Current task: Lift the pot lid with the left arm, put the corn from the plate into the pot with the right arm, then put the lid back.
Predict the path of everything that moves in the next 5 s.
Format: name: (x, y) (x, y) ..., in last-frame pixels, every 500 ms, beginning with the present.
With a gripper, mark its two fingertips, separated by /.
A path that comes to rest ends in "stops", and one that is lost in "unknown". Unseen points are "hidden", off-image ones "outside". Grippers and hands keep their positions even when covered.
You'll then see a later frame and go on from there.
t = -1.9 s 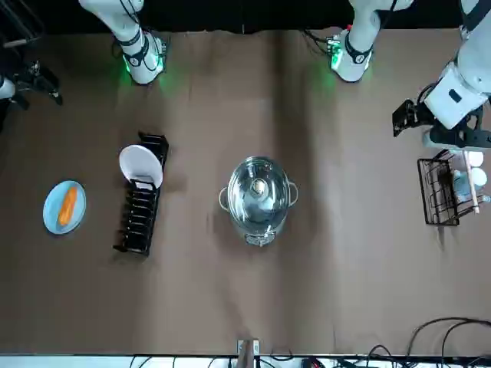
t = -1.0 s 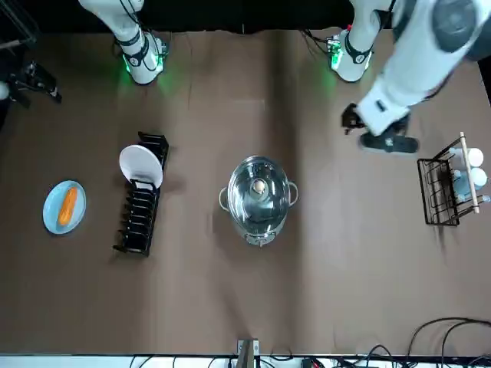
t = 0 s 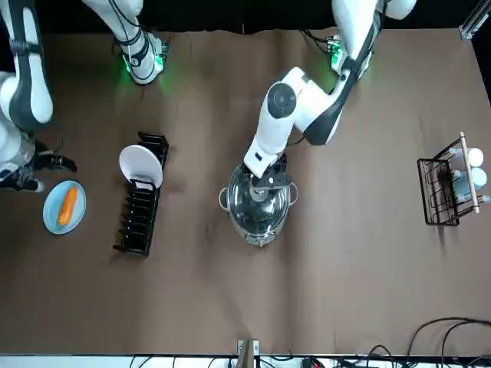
glass pot lid: (259, 195) (259, 195) (259, 195) (259, 195) (259, 195) (259, 195) (259, 195) (266, 194) (304, 193) (339, 193) (347, 191)
orange corn cob: (68, 205) (68, 205) (68, 205) (68, 205) (69, 204) (84, 192) (114, 163) (135, 156) (153, 159) (196, 171) (239, 189)
left gripper: (76, 171)/(73, 163) (75, 195)/(73, 187) (71, 206)/(70, 197) (71, 211)/(72, 203) (73, 209)/(74, 201) (91, 197)/(90, 187) (121, 167)/(119, 155) (144, 160)/(143, 148) (163, 161)/(162, 149) (206, 170)/(207, 158) (246, 189)/(247, 179)
right gripper: (254, 183)/(264, 178) (254, 189)/(265, 185) (254, 188)/(265, 184) (254, 188)/(265, 184) (254, 189)/(265, 185) (254, 189)/(265, 185) (254, 189)/(265, 186) (261, 189)/(271, 185) (297, 190)/(303, 183) (332, 193)/(338, 184) (342, 192)/(347, 183)

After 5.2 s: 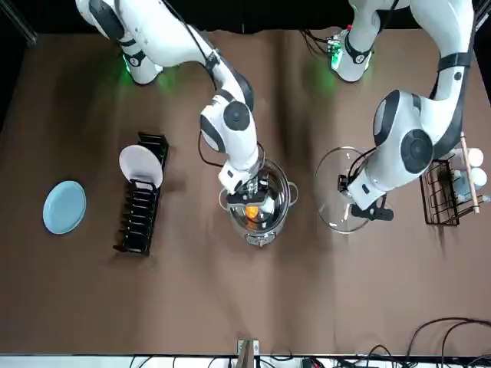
glass pot lid: (346, 189) (340, 184) (340, 185) (333, 187) (306, 180) (284, 179) (272, 186) (260, 193) stops
left gripper: (259, 198)/(259, 188) (262, 201)/(262, 191) (263, 202)/(263, 190) (256, 203)/(256, 187) (230, 199)/(231, 182) (197, 190)/(198, 173) (152, 172)/(151, 154) (106, 155)/(104, 134) (89, 137)/(88, 117) (88, 128)/(87, 109) (91, 126)/(91, 106)
right gripper: (340, 191)/(345, 182) (334, 185)/(339, 176) (334, 186)/(339, 177) (327, 186)/(333, 177) (299, 177)/(308, 171) (277, 174)/(287, 169) (266, 180)/(277, 176) (255, 187)/(266, 183) (253, 188)/(265, 184) (253, 191)/(264, 182) (289, 183)/(290, 171)

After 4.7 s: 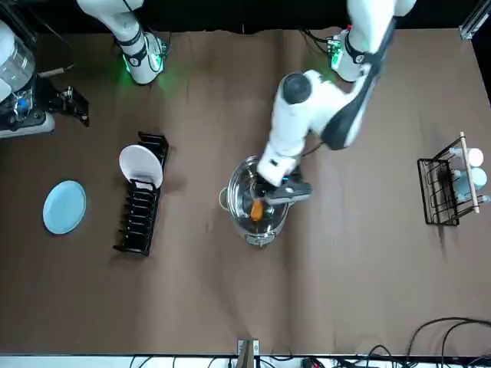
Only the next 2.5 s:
left gripper: (87, 126)/(87, 107) (95, 126)/(94, 106) (71, 132)/(68, 113) (54, 135)/(50, 118) stops
right gripper: (254, 193)/(262, 182) (320, 174)/(316, 161) (338, 164)/(333, 150) (353, 157)/(350, 142) (372, 155)/(370, 139) (392, 153)/(390, 137)

